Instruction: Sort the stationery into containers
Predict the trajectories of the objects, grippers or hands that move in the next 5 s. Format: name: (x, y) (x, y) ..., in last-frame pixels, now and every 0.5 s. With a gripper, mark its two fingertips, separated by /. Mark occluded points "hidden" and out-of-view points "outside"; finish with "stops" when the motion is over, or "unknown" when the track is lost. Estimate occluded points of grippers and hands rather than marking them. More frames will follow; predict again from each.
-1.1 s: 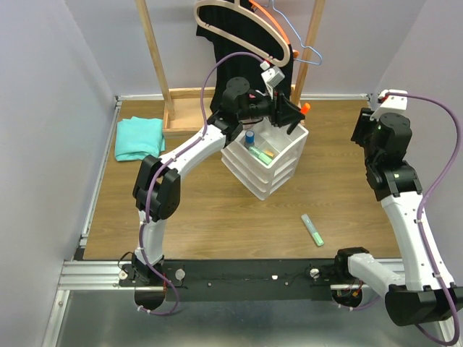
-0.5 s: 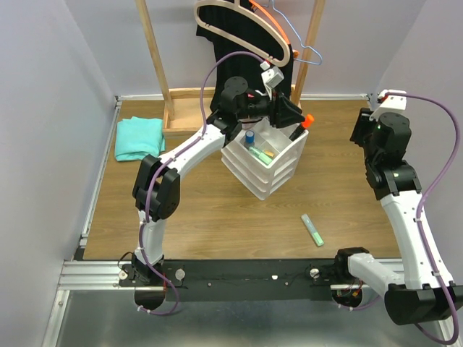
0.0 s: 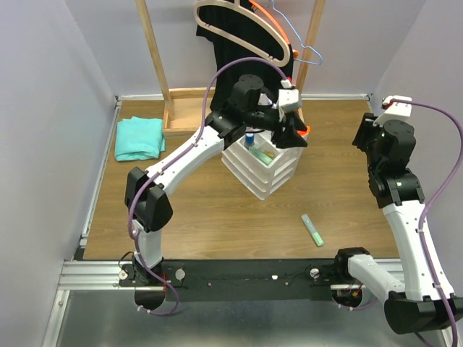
pale green highlighter: (313, 230) (313, 230) hidden hidden (310, 231) (308, 215) (317, 161) (320, 119) (308, 116) (303, 123) (297, 129)
robot's left gripper: (307, 130)/(307, 143) (308, 210)/(297, 219) (311, 234)/(301, 239) (317, 233)/(308, 238) (315, 235)/(309, 239) (309, 230)/(306, 233) (341, 166)/(339, 172) (325, 112)/(325, 116) (310, 110)/(311, 113) (307, 118)/(307, 122) (302, 117)/(303, 126)
robot's right gripper: (363, 126)/(378, 128) (382, 97)/(398, 101) (385, 99)/(401, 104) (380, 108)/(395, 113) (377, 114)/(392, 119) (377, 114)/(392, 119) (375, 120)/(391, 124) (374, 117)/(390, 121) (378, 118)/(393, 123) (371, 117)/(387, 121) (365, 119)/(381, 123)

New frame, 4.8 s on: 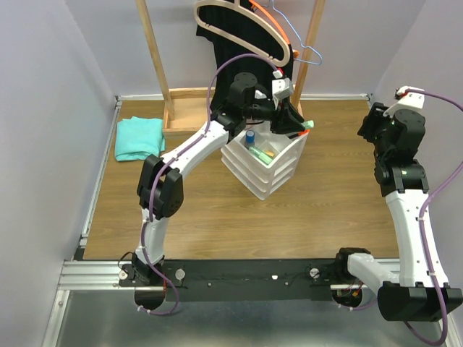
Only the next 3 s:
black highlighter with orange cap: (295, 133) (295, 134) (295, 134) (296, 129) (299, 122) (300, 118) (300, 117)
pale green highlighter: (297, 129) (297, 130) (297, 130) (296, 131) (300, 127) (304, 122) (304, 121)
robot's left gripper: (303, 120)/(304, 127) (294, 105)/(295, 111) (207, 97)/(207, 97) (208, 112)/(208, 112) (225, 128)/(225, 128) (228, 149)/(228, 149) (222, 157)/(222, 157)
robot's right gripper: (368, 117)/(384, 121) (350, 133)/(357, 135) (318, 153)/(318, 153) (297, 148)/(297, 148) (299, 141)/(299, 141) (303, 135)/(303, 135) (305, 135)/(315, 136)

